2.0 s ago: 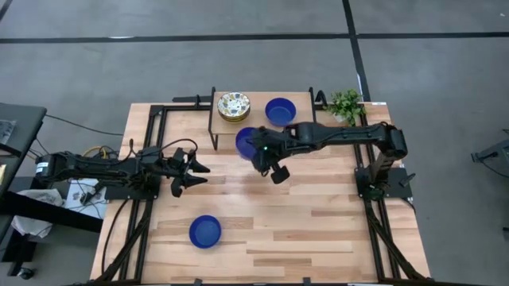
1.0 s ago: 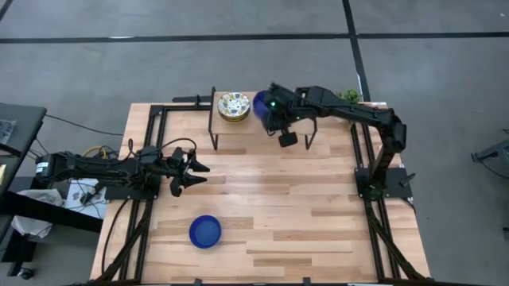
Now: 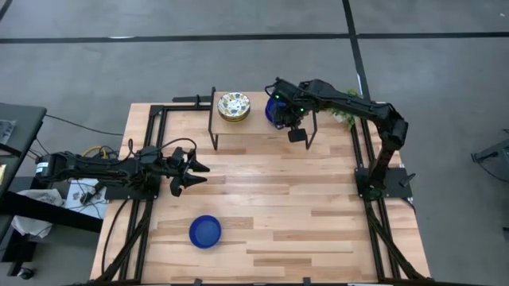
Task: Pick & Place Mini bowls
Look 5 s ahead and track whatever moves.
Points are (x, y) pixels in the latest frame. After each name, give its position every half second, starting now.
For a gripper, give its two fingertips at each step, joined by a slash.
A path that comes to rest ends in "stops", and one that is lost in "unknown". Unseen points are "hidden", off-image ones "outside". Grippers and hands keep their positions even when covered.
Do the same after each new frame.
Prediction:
robot's right gripper: (283, 123)/(283, 123) (282, 122)/(282, 121) (281, 122)/(280, 119) (280, 119)/(279, 115) (280, 120)/(279, 114) (282, 119)/(280, 110) (280, 120)/(279, 113) stops

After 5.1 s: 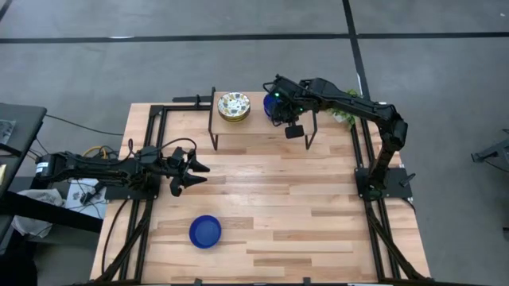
robot's left gripper: (211, 171)/(207, 180) (211, 171)/(207, 180) (211, 171)/(207, 180) (212, 171)/(208, 179) (227, 175)/(224, 182) (234, 173)/(231, 180) (234, 172)/(232, 178) (234, 179)/(232, 185) (233, 186)/(231, 192) (233, 195)/(231, 202) (233, 196)/(232, 202)
robot's right gripper: (281, 117)/(280, 115) (282, 121)/(280, 113) (278, 140)/(275, 131) (286, 150)/(282, 143) (311, 132)/(310, 129) (327, 127)/(327, 125) (332, 132)/(332, 129) (342, 142)/(342, 141) (343, 148)/(343, 148) (331, 143)/(331, 143) (323, 150)/(323, 150)

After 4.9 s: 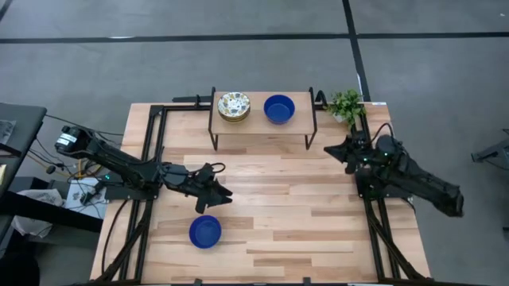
robot's left gripper: (233, 195)/(232, 201) (230, 210)/(231, 217) (225, 226)/(228, 235) (214, 242)/(218, 250) (207, 244)/(212, 253) (207, 244)/(211, 253) (206, 245)/(210, 254) (206, 245)/(210, 254) (209, 248)/(213, 257) (209, 248)/(213, 257) (209, 246)/(212, 253)

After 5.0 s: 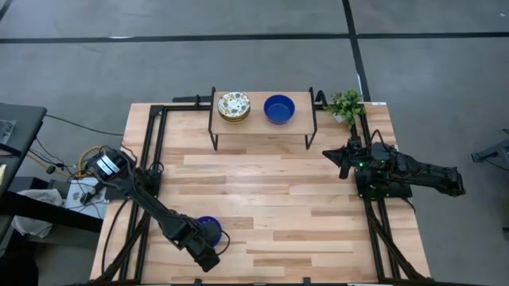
blue mini bowl: (206, 232) (207, 230) (231, 211) (257, 172) (276, 128) (277, 131) (277, 135) (272, 146) (262, 164) (254, 178) (255, 177)
robot's left gripper: (209, 246)/(212, 253) (216, 246)/(216, 246) (238, 226)/(238, 226) (262, 189)/(262, 189) (282, 143)/(282, 143) (293, 125)/(293, 125) (287, 140)/(287, 140) (267, 174)/(267, 174) (251, 189)/(251, 189) (247, 193)/(247, 193) (247, 194)/(247, 194)
robot's right gripper: (322, 153)/(322, 153) (322, 153)/(322, 153) (322, 152)/(322, 152) (322, 151)/(322, 151) (322, 151)/(322, 151) (322, 151)/(322, 151) (322, 145)/(322, 145) (312, 139)/(312, 139) (297, 161)/(297, 161) (289, 175)/(285, 171) (278, 177)/(274, 175)

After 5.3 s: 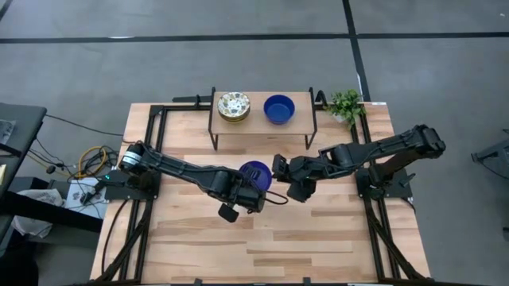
blue mini bowl: (255, 177) (260, 175) (261, 176) (262, 176) (266, 171) (271, 159) (274, 133) (278, 109) stops
robot's left gripper: (248, 193)/(248, 193) (254, 191)/(254, 191) (256, 191)/(256, 191) (258, 191)/(257, 191) (267, 185)/(266, 190) (264, 176)/(262, 187) (249, 172)/(251, 184) (246, 178)/(248, 186) (231, 175)/(233, 181) (227, 174)/(229, 180) (227, 175)/(229, 180)
robot's right gripper: (277, 180)/(273, 177) (276, 184)/(271, 181) (275, 183)/(274, 183) (276, 181)/(276, 181) (277, 180)/(277, 180) (282, 173)/(282, 173) (284, 148)/(284, 148) (289, 116)/(289, 116) (284, 115)/(284, 115) stops

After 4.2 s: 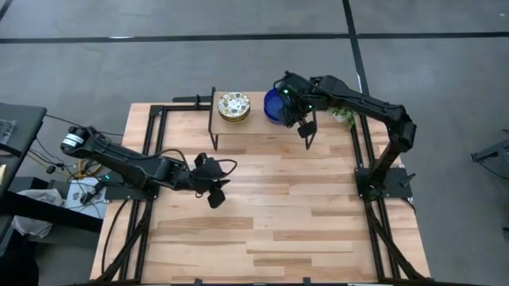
robot's left gripper: (228, 175)/(230, 181) (227, 174)/(229, 180) (227, 175)/(229, 180) (227, 175)/(229, 180) (227, 175)/(229, 180) (228, 169)/(230, 174) (219, 164)/(221, 169) (204, 160)/(205, 165) (199, 160)/(200, 165) (200, 163)/(201, 168) (200, 164)/(201, 169)
robot's right gripper: (286, 117)/(286, 117) (285, 118)/(285, 118) (284, 118)/(283, 117) (285, 118)/(283, 114) (287, 108)/(287, 108) (305, 120)/(305, 120) (324, 131)/(324, 131) (348, 137)/(348, 137) (351, 148)/(351, 148) (342, 139)/(342, 139) (323, 142)/(323, 142)

